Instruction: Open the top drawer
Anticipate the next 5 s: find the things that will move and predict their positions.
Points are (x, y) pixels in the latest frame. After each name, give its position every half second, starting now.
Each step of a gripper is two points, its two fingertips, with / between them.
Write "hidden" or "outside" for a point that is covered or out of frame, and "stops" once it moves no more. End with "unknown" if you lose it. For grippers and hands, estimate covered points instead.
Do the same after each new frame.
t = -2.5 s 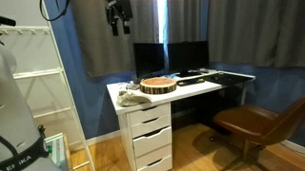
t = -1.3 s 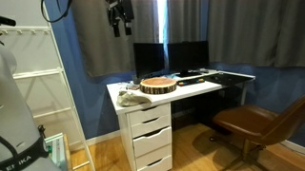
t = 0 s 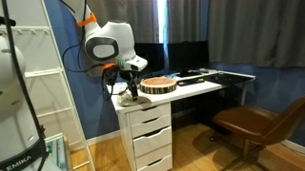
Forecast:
gripper: (136, 100)/(131, 90) (131, 106)/(127, 94) (131, 106)/(127, 94) (130, 111)/(125, 98) (138, 124)/(132, 111) (146, 133)/(142, 121) (150, 131)/(145, 119) (151, 126)/(147, 115) (152, 120)/(148, 109) (151, 124)/(148, 112) (150, 123)/(148, 112)

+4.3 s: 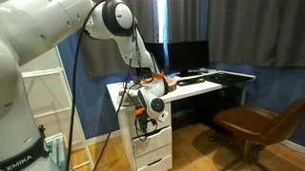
gripper: (152, 122)/(149, 111) (150, 123)/(148, 112) (151, 121)/(149, 110) (150, 122)/(148, 110) (150, 122)/(148, 110) (152, 121)/(148, 111) (152, 122)/(148, 111) (153, 122)/(148, 111) (154, 123)/(149, 112) (161, 148)/(154, 136) (165, 150)/(158, 139)

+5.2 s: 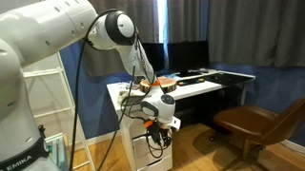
gripper: (165, 146)/(158, 135) (165, 131)/(160, 121) (160, 123)/(155, 112) (153, 121)/(150, 109) (151, 123)/(148, 111) (149, 122)/(147, 111) (148, 123)/(146, 111) (149, 123)/(146, 112) (150, 123)/(146, 112) (151, 123)/(147, 112) (153, 124)/(148, 113)

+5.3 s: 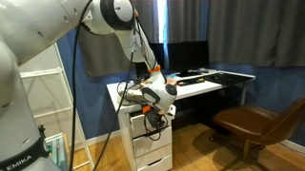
white drawer: (152, 117) (156, 122) (156, 122) (156, 123) (156, 123) (156, 123) (156, 123) (156, 123) (157, 124) (160, 127) (161, 128)
gripper: (156, 126)/(150, 116) (166, 137)/(156, 127) (177, 130)/(166, 124) (179, 113)/(167, 108) (169, 106)/(157, 103) (168, 110)/(155, 108) (167, 116)/(154, 116) (167, 118)/(155, 121) (169, 119)/(157, 123) (176, 125)/(164, 129) (178, 119)/(165, 122)

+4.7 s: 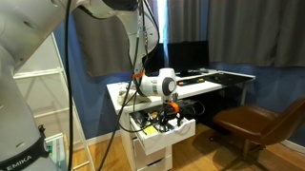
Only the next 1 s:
gripper: (179, 127)/(166, 131) (179, 107)/(165, 109) (176, 88)/(161, 89)

